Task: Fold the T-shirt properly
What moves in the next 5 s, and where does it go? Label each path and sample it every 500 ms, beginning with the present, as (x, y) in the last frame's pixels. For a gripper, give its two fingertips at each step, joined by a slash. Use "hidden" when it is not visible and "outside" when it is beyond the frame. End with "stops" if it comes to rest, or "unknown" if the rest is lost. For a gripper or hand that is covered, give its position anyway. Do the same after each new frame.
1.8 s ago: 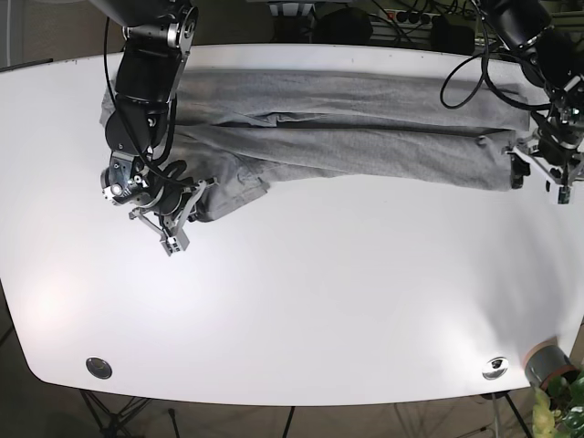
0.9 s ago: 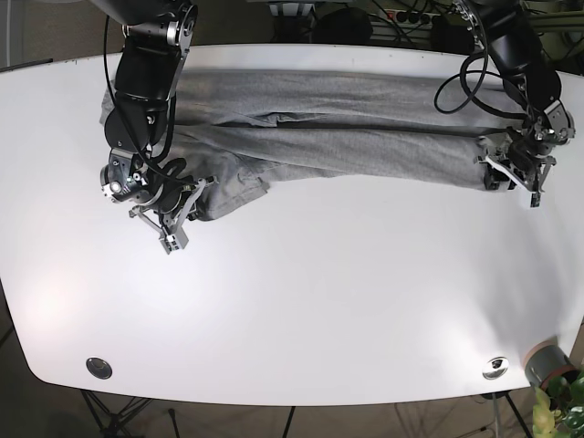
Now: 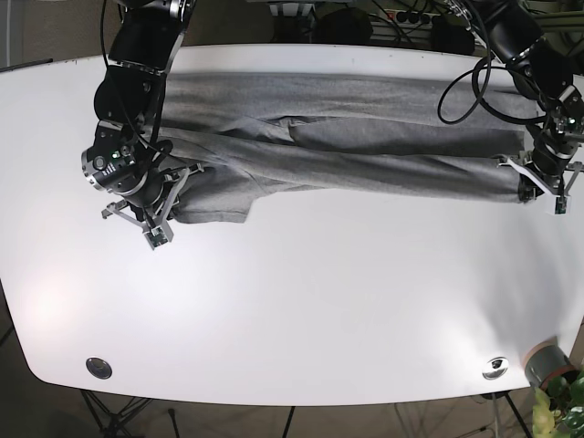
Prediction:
grey T-shirt with black lettering: (315, 137) (321, 130) (318, 129) (317, 127) (317, 127) (317, 127) (317, 136) (315, 161) (314, 183) stops
robot's left gripper: (529, 201)/(527, 201) (531, 172)/(530, 172) (531, 150)/(529, 150) (525, 140)/(522, 139) (546, 174)/(516, 165) (516, 144)/(489, 134) (511, 132)/(485, 125) (507, 172)/(481, 165) (518, 197)/(492, 193) (558, 187)/(526, 192) (544, 170)/(518, 179)
robot's right gripper: (173, 213)/(170, 214) (164, 188)/(161, 189) (157, 157)/(155, 157) (163, 142)/(142, 149) (183, 168)/(148, 180) (211, 142)/(179, 156) (206, 131)/(174, 144) (199, 173)/(169, 183) (193, 185)/(163, 195) stops

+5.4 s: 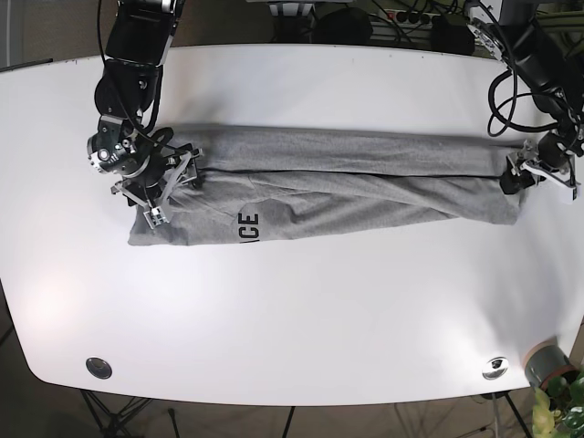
grey T-shirt with black lettering: (316, 183) (316, 183) (316, 183) (310, 186) (290, 184) (283, 184) stops
robot's left gripper: (533, 182)/(508, 192) (524, 186)/(513, 191) (517, 193)/(515, 194) (492, 211)/(488, 210) (392, 207)/(389, 205) (354, 209)/(351, 207) (331, 207)/(319, 198) (323, 243)/(286, 223) (407, 249)/(367, 239) (415, 203)/(393, 195) (433, 213)/(411, 204)
robot's right gripper: (194, 185)/(164, 195) (197, 182)/(167, 192) (197, 183)/(167, 192) (198, 182)/(167, 192) (197, 182)/(167, 192) (198, 182)/(167, 192) (198, 182)/(167, 192) (198, 182)/(167, 192) (201, 186)/(171, 194) (184, 209)/(157, 212) (141, 205)/(120, 197)

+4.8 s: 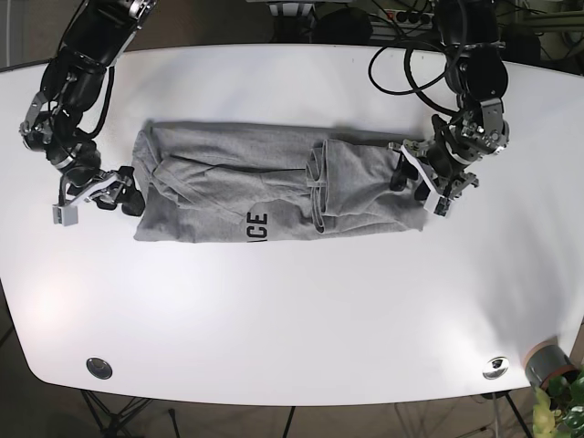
grey T-shirt with black lettering: (279, 183) (280, 183) (281, 181) (281, 181) (287, 184) (315, 186) (342, 185) (347, 185) stops
robot's left gripper: (417, 200)/(396, 192) (452, 214)/(430, 203) (444, 190)/(423, 182) (433, 187)/(413, 178) (432, 187)/(412, 178) (428, 186)/(408, 177) (422, 179)/(402, 170) (421, 176)/(401, 167) (421, 180)/(401, 171) (472, 212)/(450, 204) (527, 213)/(505, 208)
robot's right gripper: (139, 212)/(116, 206) (148, 192)/(129, 183) (189, 191)/(170, 184) (182, 185)/(178, 184) (170, 208)/(165, 208) (251, 210)/(245, 213) (351, 197)/(347, 201) (373, 201)/(364, 206) (408, 175)/(366, 207) (379, 185)/(334, 206) (392, 147)/(351, 169)

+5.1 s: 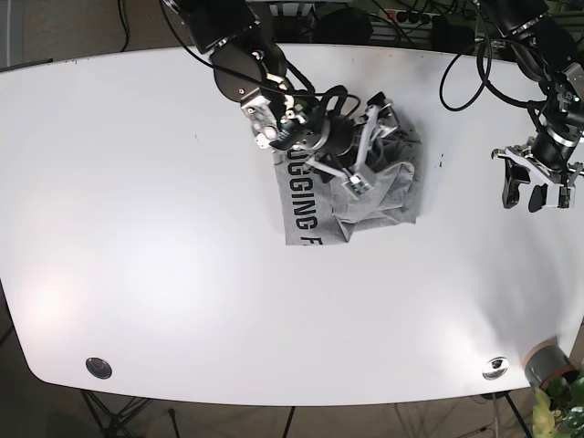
grey T-shirt with black lettering: (347, 181) (347, 178) (348, 177) (349, 177) (351, 177) (351, 177) (351, 177) (351, 175) (351, 177) (341, 190) (335, 195)
robot's left gripper: (531, 210)/(509, 207) (545, 196)/(523, 193) (533, 198)/(511, 195) (534, 196)/(513, 193) (532, 193)/(510, 190) (472, 211)/(450, 201) (403, 206)/(374, 189) (398, 170)/(370, 153) (415, 165)/(389, 150) (403, 203)/(379, 186) (392, 238)/(370, 220)
robot's right gripper: (402, 139)/(363, 164) (416, 162)/(376, 191) (366, 155)/(327, 179) (393, 166)/(355, 185) (447, 219)/(409, 239) (385, 231)/(350, 246) (303, 250)/(296, 252) (313, 245)/(306, 247) (303, 234)/(297, 237) (266, 223)/(260, 225) (264, 190)/(258, 192)

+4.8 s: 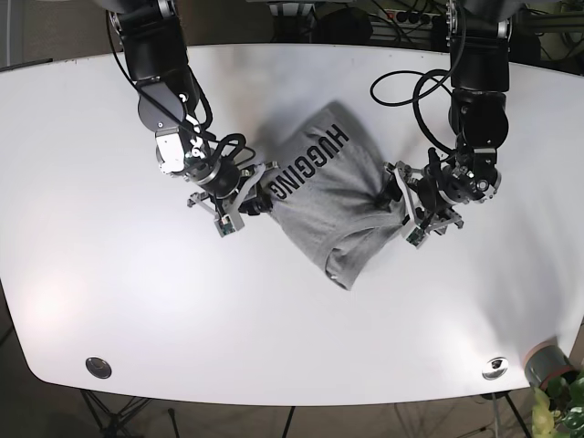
grey T-shirt with black lettering: (332, 195) (340, 194) (345, 194) (348, 193) (370, 196) (481, 208) (577, 162) stops
robot's left gripper: (402, 224)/(379, 207) (395, 249)/(372, 232) (396, 282)/(369, 262) (377, 253)/(329, 231) (384, 220)/(340, 200) (509, 205)/(468, 196) outside/(563, 155) outside/(570, 191) (542, 237)/(502, 221) (481, 229)/(436, 218) (444, 136)/(397, 123)
robot's right gripper: (261, 205)/(255, 207) (291, 165)/(285, 168) (307, 165)/(300, 168) (273, 182)/(266, 185) (245, 196)/(238, 197) (243, 197)/(236, 198) (240, 200)/(234, 202) (240, 205)/(233, 207) (214, 209)/(207, 212) (203, 192)/(196, 195) (177, 130)/(170, 132)

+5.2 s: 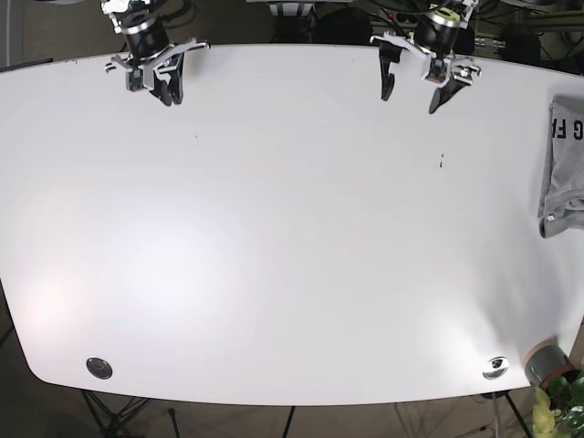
navy blue T-shirt: hidden hidden (27, 312) (241, 244) (252, 240) (262, 236) (273, 233) stops
robot's left gripper: (432, 100)/(390, 88) (417, 10)/(378, 1) outside (445, 33)/(406, 30) (456, 76)/(415, 73) (463, 108)/(415, 103) (460, 121)/(413, 117) (461, 127)/(413, 123) (460, 128)/(412, 124) (460, 128)/(412, 124) (455, 129)/(407, 124)
robot's right gripper: (178, 99)/(171, 100) (183, 23)/(176, 24) (175, 19)/(168, 20) (175, 65)/(168, 66) (174, 110)/(166, 111) (201, 154)/(193, 157) (257, 200)/(240, 210) (302, 215)/(277, 235) (340, 212)/(319, 233) (356, 192)/(326, 225) (360, 204)/(333, 234)

